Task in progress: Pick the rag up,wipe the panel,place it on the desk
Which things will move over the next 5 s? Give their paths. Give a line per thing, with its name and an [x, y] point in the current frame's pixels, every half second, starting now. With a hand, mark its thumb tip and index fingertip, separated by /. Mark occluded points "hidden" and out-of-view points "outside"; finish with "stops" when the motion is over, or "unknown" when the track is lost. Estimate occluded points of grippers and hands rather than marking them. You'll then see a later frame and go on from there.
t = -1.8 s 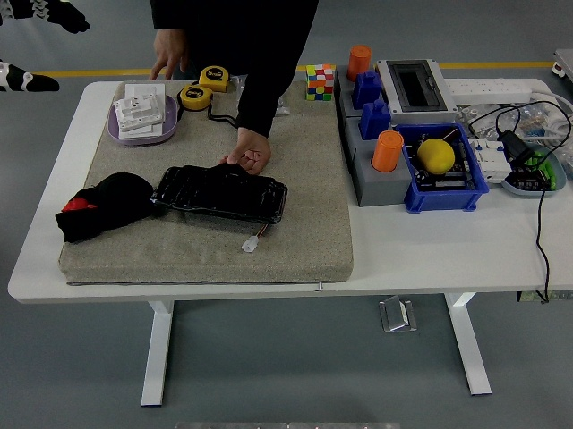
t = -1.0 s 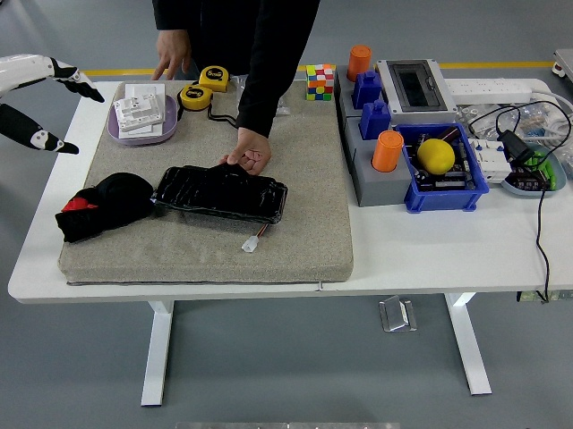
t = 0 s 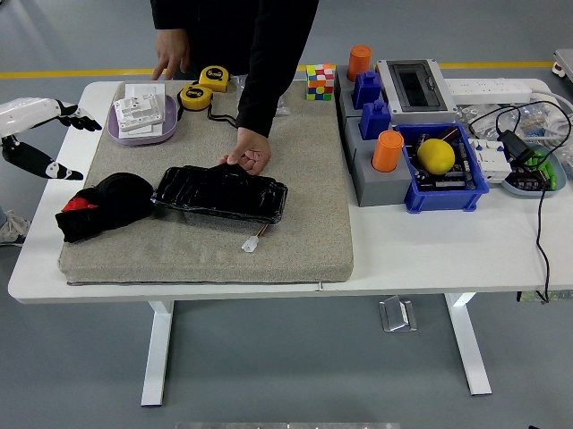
left robot hand: [81, 177]/[100, 128] [96, 189]/[111, 144] [106, 198]/[118, 157] [106, 202]/[115, 161] [111, 211]/[117, 168] [113, 221]/[117, 176] [112, 220]/[112, 179] [114, 222]/[112, 183] [115, 221]/[112, 185] [113, 219]/[111, 185] [113, 212]/[111, 179]
right robot hand: outside outside outside [538, 427]/[527, 423] [540, 427]/[529, 420] [544, 427]/[532, 417] [546, 427]/[534, 415] stops

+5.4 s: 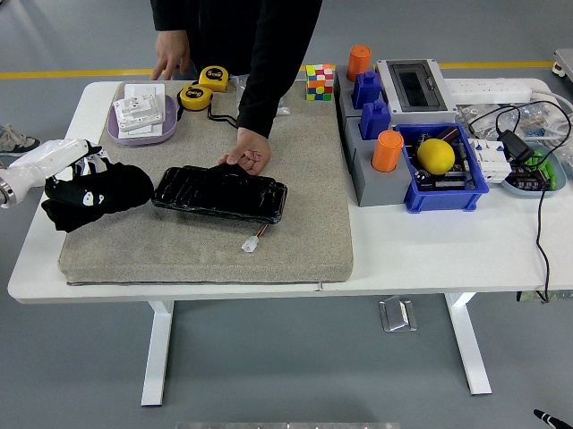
black and red rag: [98, 196] [116, 173] [130, 176] [139, 183] [150, 184] [171, 188] [192, 193] [209, 199] [223, 204] [231, 207] [233, 208]
left robot hand: [115, 201]/[113, 168] [129, 179]/[127, 145] [144, 181]/[141, 147] [153, 187]/[148, 153] [164, 190]/[159, 156] [185, 194]/[182, 160] [205, 201]/[205, 167] [222, 211]/[224, 177] [236, 216]/[239, 182] [243, 218]/[248, 185] [244, 219]/[250, 186]
right robot hand: [545, 427]/[534, 412] [545, 427]/[534, 416] [546, 427]/[535, 417] [548, 427]/[537, 415] [550, 427]/[539, 414] [552, 427]/[541, 414] [555, 427]/[544, 414] stops

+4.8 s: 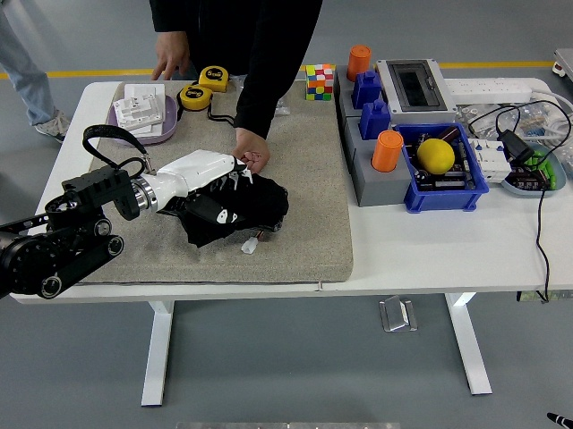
black and red rag: [235, 208] [231, 208] [210, 198] [188, 188] [162, 182] [139, 176] [151, 180] [172, 181] [189, 181] [207, 184] [232, 193]
left robot hand: [246, 219]/[252, 186] [242, 220]/[247, 186] [221, 206]/[223, 173] [200, 195]/[198, 161] [176, 188]/[171, 154] [154, 180]/[149, 147] [167, 184]/[163, 150] [188, 186]/[184, 152] [204, 186]/[201, 152] [223, 190]/[219, 156] [248, 201]/[247, 167]

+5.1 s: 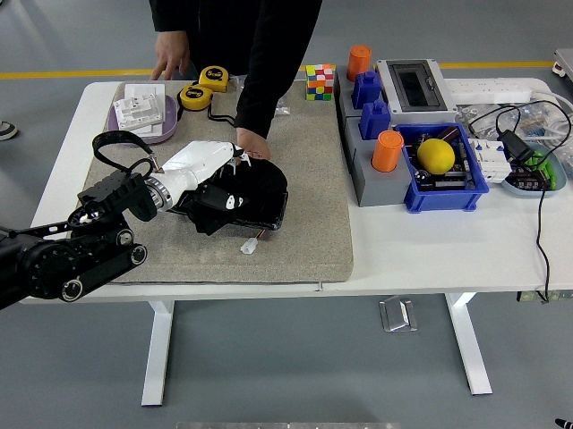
black and red rag: [237, 195] [252, 200] [239, 195] [210, 187] [179, 181] [152, 176] [154, 179] [187, 183] [210, 190] [236, 199] [250, 204]
left robot hand: [252, 203]/[252, 169] [268, 208]/[269, 175] [254, 202]/[253, 169] [224, 193]/[222, 160] [193, 187]/[189, 154] [168, 180]/[162, 147] [172, 185]/[165, 153] [209, 193]/[203, 160] [232, 204]/[229, 171] [255, 213]/[255, 181] [268, 218]/[270, 186]

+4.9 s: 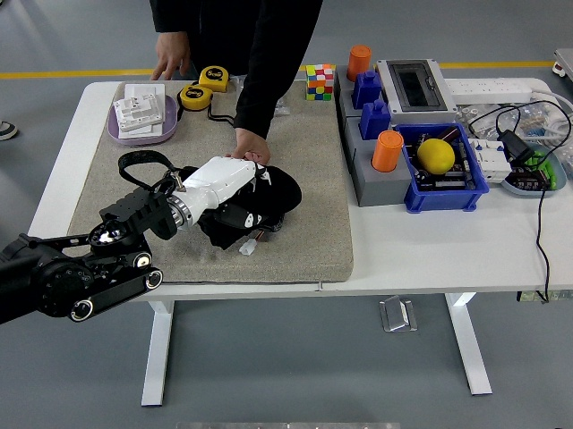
black and red rag: [251, 205] [245, 201] [213, 189] [187, 186] [163, 182] [131, 176] [98, 171] [90, 185] [93, 200] stops
left robot hand: [269, 219]/[271, 187] [263, 214]/[264, 182] [232, 200]/[229, 167] [206, 196]/[202, 163] [183, 191]/[177, 159] [152, 181]/[143, 149] [120, 174]/[109, 141] [112, 188]/[100, 156] [114, 204]/[102, 173] [118, 208]/[105, 176] [124, 206]/[105, 172]

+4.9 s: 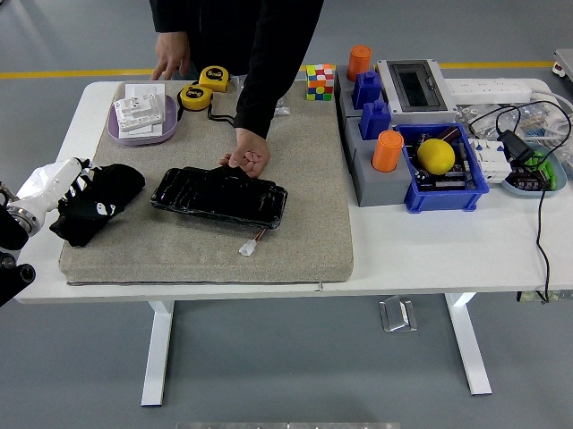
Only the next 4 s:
left robot hand: [124, 209]/[105, 173] [126, 195]/[105, 166] [122, 173]/[98, 156] [112, 130]/[88, 114] [104, 80]/[81, 61] [79, 30]/[61, 13] [53, 12]/[47, 19] [25, 2]/[45, 13] [16, 4]/[43, 17]

